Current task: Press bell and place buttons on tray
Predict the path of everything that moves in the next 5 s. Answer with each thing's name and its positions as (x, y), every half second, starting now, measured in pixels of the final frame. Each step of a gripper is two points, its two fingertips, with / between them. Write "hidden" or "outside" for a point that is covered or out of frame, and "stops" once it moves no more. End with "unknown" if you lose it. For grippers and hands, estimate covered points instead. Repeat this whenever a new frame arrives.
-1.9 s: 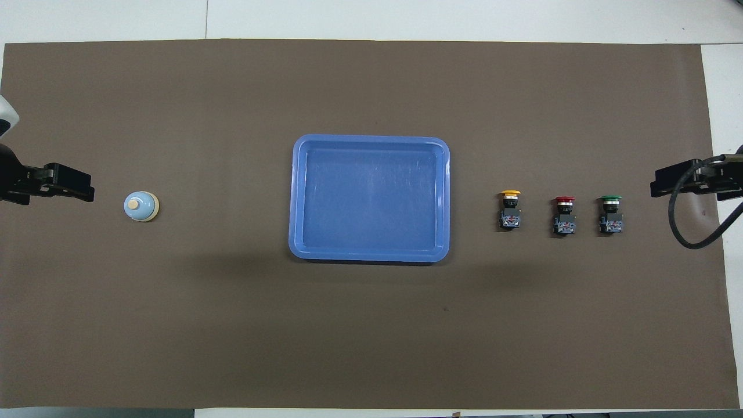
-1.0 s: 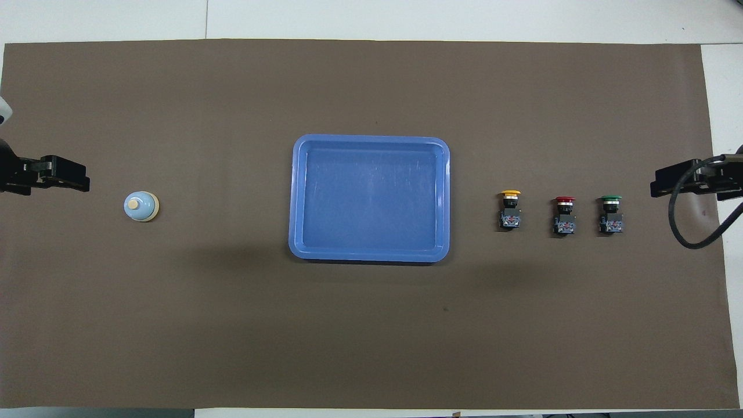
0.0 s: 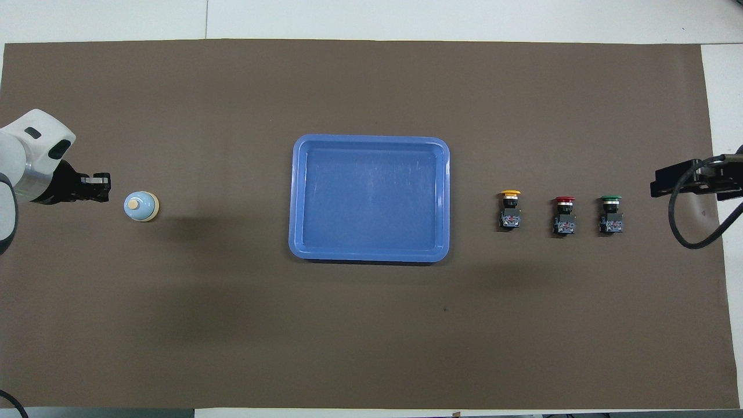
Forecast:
robot's left gripper: (98, 194)/(97, 194) (120, 192)/(120, 192) (128, 197)/(128, 197) (104, 187)/(95, 189) (88, 200)/(32, 208) (103, 206)/(47, 213) (112, 214)/(56, 220) (115, 209)/(59, 216) (116, 203)/(59, 209) stops
robot's right gripper: (723, 191)/(658, 188) (723, 191)/(658, 188) (723, 191)/(658, 188) (723, 191)/(658, 188) (722, 192)/(658, 189) outside/(679, 185) outside/(710, 191) (668, 210)/(623, 204) (657, 220)/(615, 215) (644, 224)/(609, 219) (632, 223)/(614, 221)

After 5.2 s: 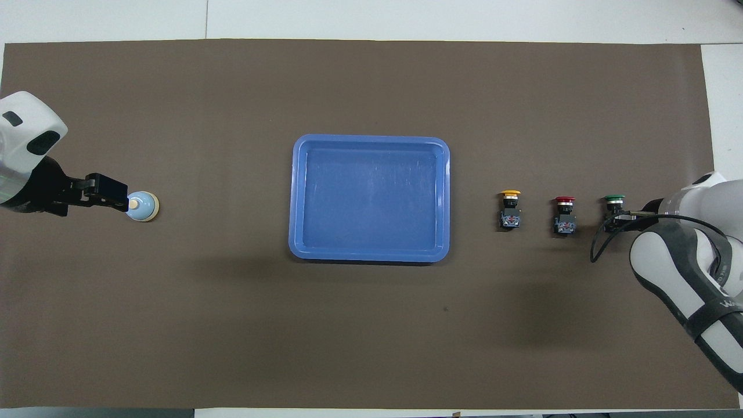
green push button: (614, 214) (602, 181) (529, 174) (434, 183) hidden hidden (419, 199) (419, 199) (419, 199) (419, 199) hidden
robot's right gripper: (631, 223)/(614, 221) (622, 192)/(602, 191) (501, 187)/(481, 187) (433, 197)/(415, 196) (431, 207)/(414, 204) (471, 197)/(429, 190) (575, 196)/(531, 189) (594, 209)/(552, 202) (590, 220)/(558, 216) (581, 221)/(564, 219) (560, 175)/(540, 175)

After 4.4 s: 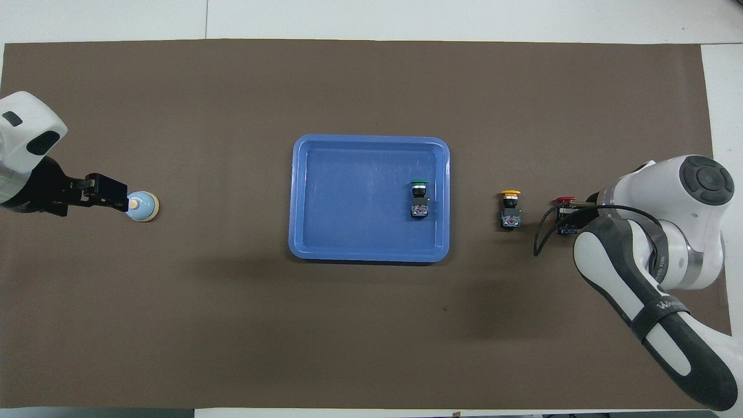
red push button: (565, 216) hidden hidden hidden hidden hidden (365, 194) stops
robot's right gripper: (581, 222)/(564, 219) (569, 181)/(549, 180) (436, 169)/(417, 168) (377, 175)/(360, 173) (377, 201)/(357, 197) (398, 206)/(358, 201) (478, 171)/(431, 166) (545, 191)/(501, 180) (544, 218)/(503, 206) (530, 224)/(505, 217) (520, 219)/(503, 215)

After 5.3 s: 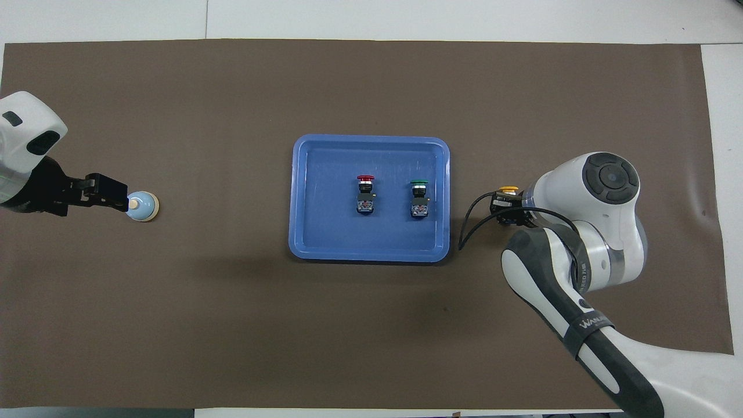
yellow push button: (507, 206) hidden hidden hidden hidden hidden (308, 183) stops
robot's right gripper: (518, 197)/(500, 193) (414, 188)/(393, 186) (346, 186)/(328, 184) (325, 191)/(308, 188) (317, 193)/(300, 190) (320, 191)/(300, 187) (338, 190)/(296, 181) (414, 145)/(365, 137) (578, 137)/(519, 134) (701, 150)/(635, 144) (732, 178)/(665, 169)

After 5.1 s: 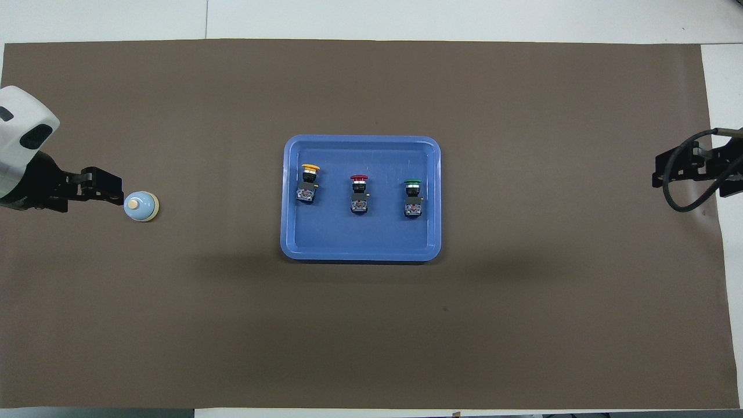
robot's left gripper: (117, 199)/(61, 206) (90, 196)/(84, 198) (122, 195)/(122, 195) (122, 197)/(122, 197) (128, 202)/(128, 202) (130, 203)/(129, 203) (115, 190)/(109, 191) (109, 187)/(58, 197) (105, 203)/(48, 212) stops
robot's right gripper: (727, 186)/(661, 178) (718, 200)/(654, 192) (730, 191)/(666, 181) (739, 179)/(674, 177) (736, 178)/(671, 177) (729, 178)/(666, 177) stops

